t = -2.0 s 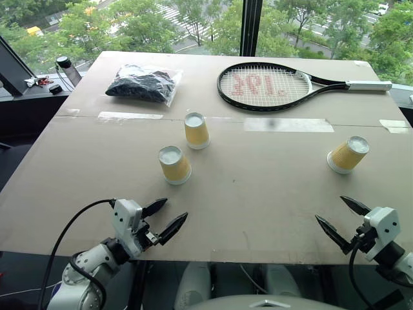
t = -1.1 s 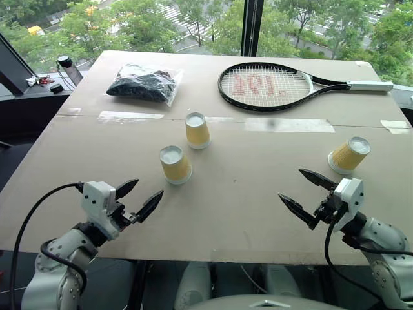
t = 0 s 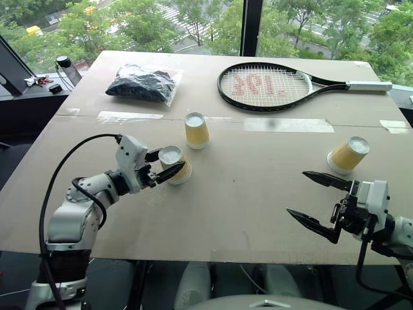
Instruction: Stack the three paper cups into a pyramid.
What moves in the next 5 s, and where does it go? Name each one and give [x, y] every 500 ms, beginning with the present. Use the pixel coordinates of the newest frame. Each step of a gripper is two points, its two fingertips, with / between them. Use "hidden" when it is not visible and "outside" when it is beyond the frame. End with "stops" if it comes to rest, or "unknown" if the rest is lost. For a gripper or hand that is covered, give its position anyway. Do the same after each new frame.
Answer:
yellow paper cup: [175, 165] [192, 162] [212, 160] [232, 158] stops
yellow paper cup: [348, 155] [348, 155] [348, 155] [348, 155] [348, 155] [348, 154] [282, 154] [270, 157] [262, 161] [263, 162] [266, 162]
left gripper: [168, 149]/[186, 162] [183, 145]/[200, 159] [201, 141]/[216, 158] [218, 138]/[232, 156] [199, 168]/[210, 194] [196, 176]/[203, 208] [183, 177]/[194, 205] [178, 174]/[191, 200] [175, 172]/[190, 196] [184, 166]/[197, 186] [196, 160]/[206, 172]
right gripper: [302, 172]/[286, 209] [313, 162]/[292, 193] [326, 148]/[299, 174] [340, 135]/[306, 156] [368, 136]/[339, 139] [361, 139]/[341, 143] [290, 136]/[271, 150] [278, 142]/[260, 155] [269, 148]/[253, 160] [276, 146]/[256, 166] [289, 148]/[267, 174]

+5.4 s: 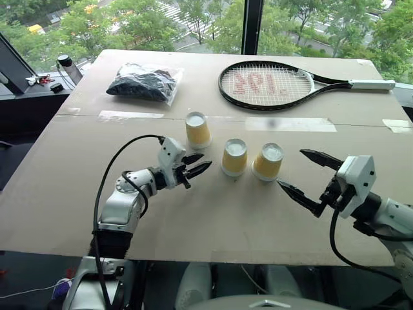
yellow paper cup: [232, 158] [244, 158] stops
yellow paper cup: [197, 131] [197, 131] [197, 131] [197, 131] [225, 108] [253, 119] [266, 133] stops
left gripper: [205, 154]/[212, 161] [223, 155]/[231, 162] [178, 132]/[196, 147] [192, 117]/[209, 130] [223, 92]/[237, 106] [254, 102]/[265, 119] [268, 117]/[279, 136] [272, 114]/[281, 140] [245, 96]/[258, 120] [198, 125]/[216, 142] [183, 132]/[203, 149]
right gripper: [299, 150]/[277, 180] [308, 160]/[282, 191] [304, 163]/[280, 196] [305, 165]/[281, 198] [318, 168]/[290, 199] [342, 176]/[312, 207] [367, 158]/[339, 194] [371, 145]/[354, 184] [371, 150]/[356, 186] [375, 155]/[360, 187] [379, 149]/[365, 179]

